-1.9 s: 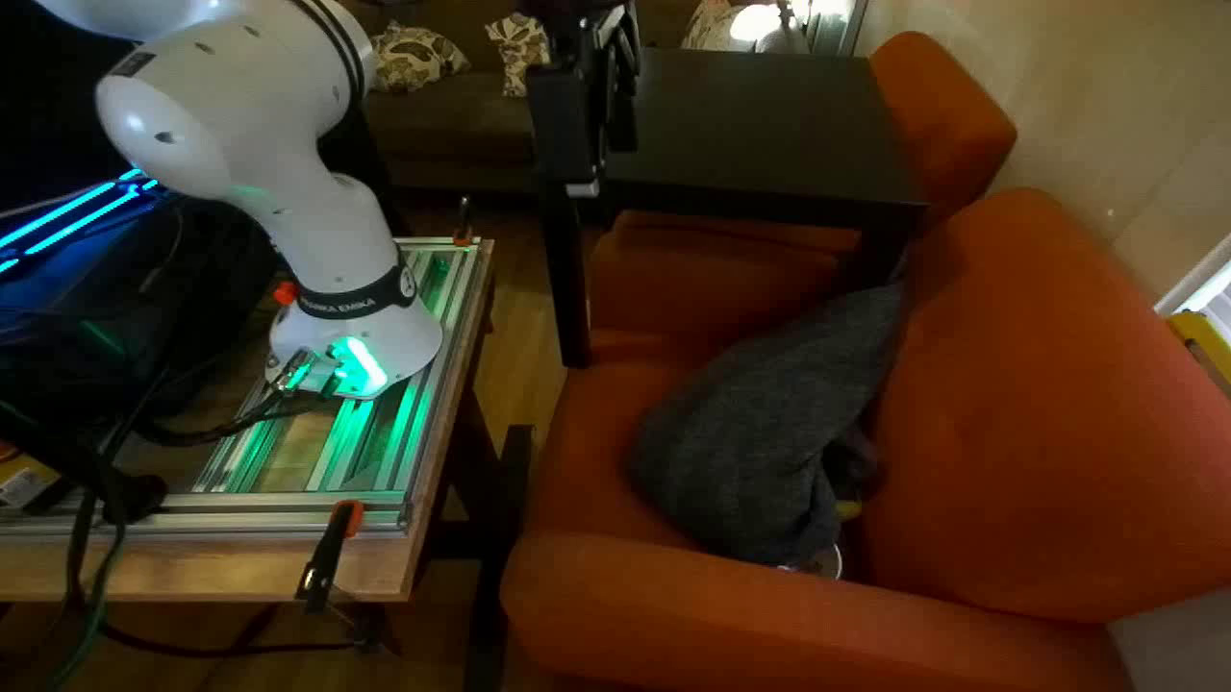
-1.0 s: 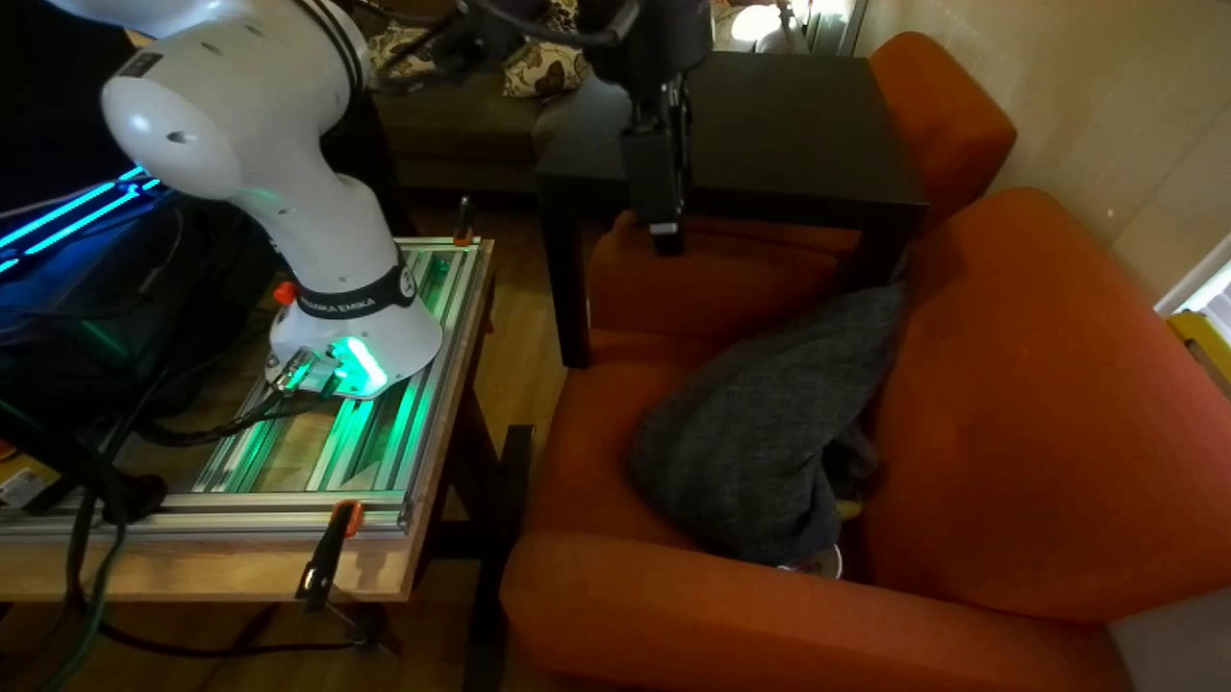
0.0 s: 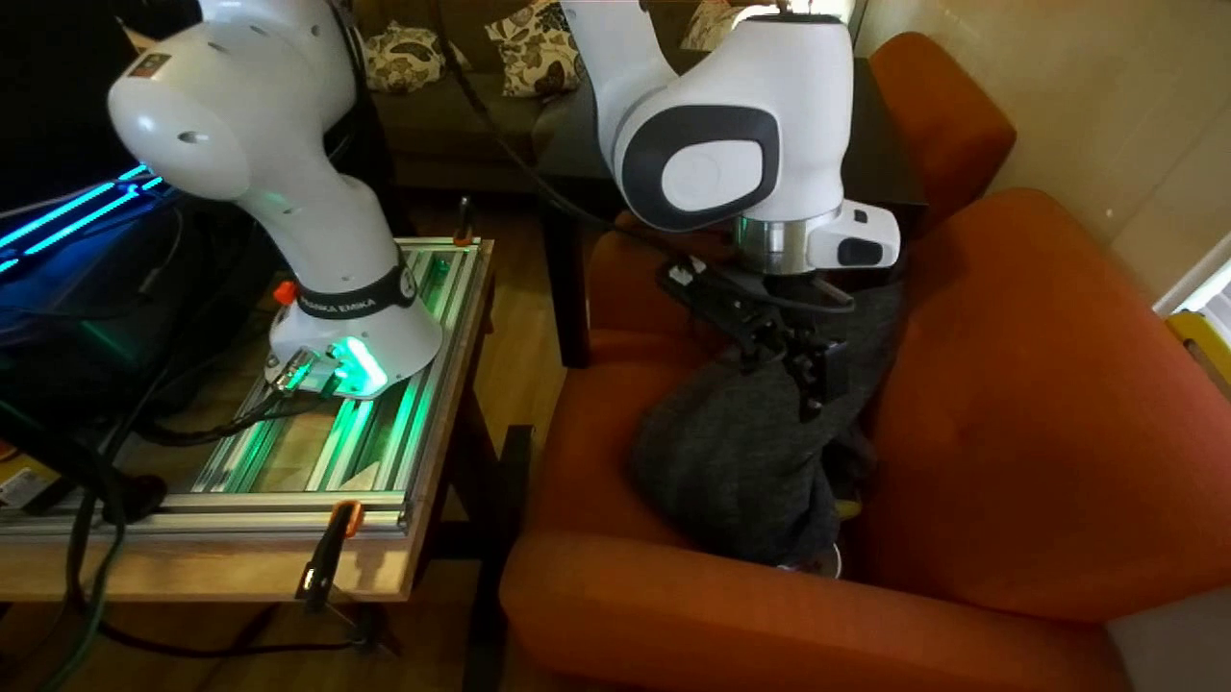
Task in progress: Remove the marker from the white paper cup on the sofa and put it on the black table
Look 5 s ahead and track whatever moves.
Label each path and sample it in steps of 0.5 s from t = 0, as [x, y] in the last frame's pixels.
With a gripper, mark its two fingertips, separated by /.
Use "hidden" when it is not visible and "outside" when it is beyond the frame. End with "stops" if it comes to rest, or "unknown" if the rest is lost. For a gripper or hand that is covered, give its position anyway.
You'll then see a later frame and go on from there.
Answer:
gripper: [810, 417]/[756, 374] [817, 415]/[760, 373] [824, 495]/[756, 452] [824, 526]/[758, 488] [849, 548]/[781, 511] [822, 552]/[758, 514] [802, 552]/[741, 517] [810, 566]/[747, 536] [810, 581]/[749, 556] [805, 586]/[755, 569] [799, 587]/[760, 573]

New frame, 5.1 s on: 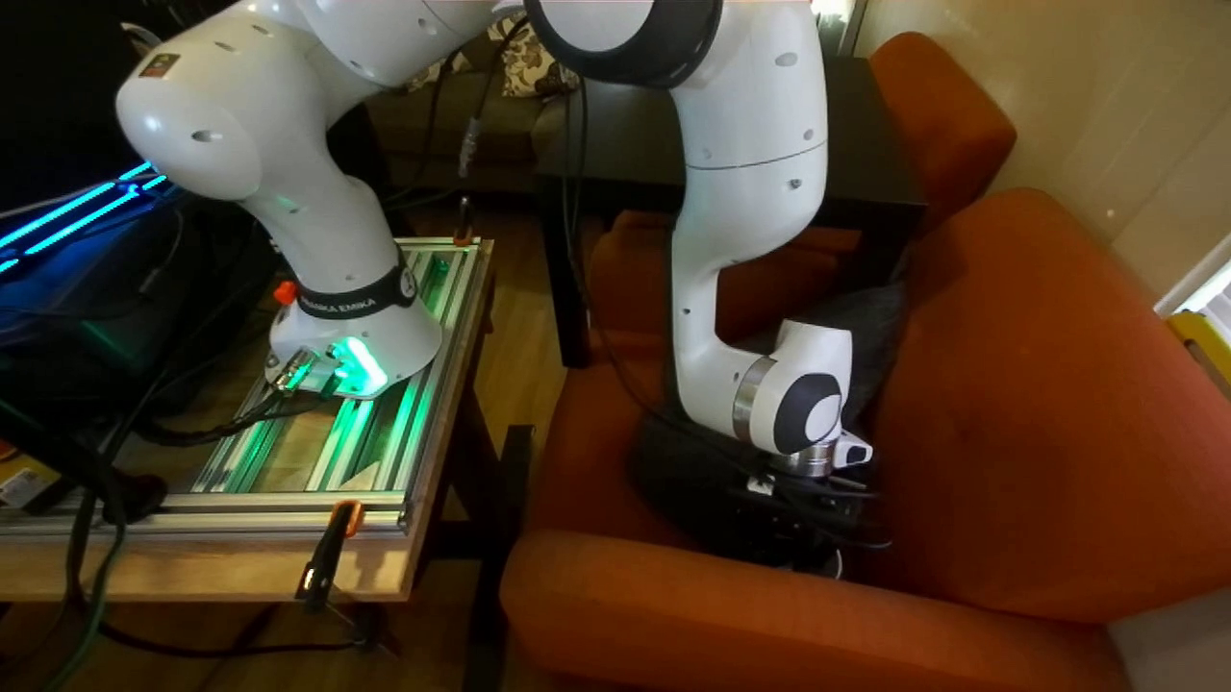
marker with orange cap: hidden hidden hidden [810, 506] [811, 409] [813, 313] [798, 227] [750, 175] hidden hidden hidden
gripper: [795, 586]/[766, 576] [803, 577]/[787, 572] [826, 562]/[809, 556] [776, 533]/[759, 526] [761, 463]/[746, 456] [775, 349]/[760, 345] [787, 268]/[770, 267] [751, 211]/[735, 214] [729, 166]/[715, 173] [728, 160]/[710, 172] [764, 137]/[717, 171]

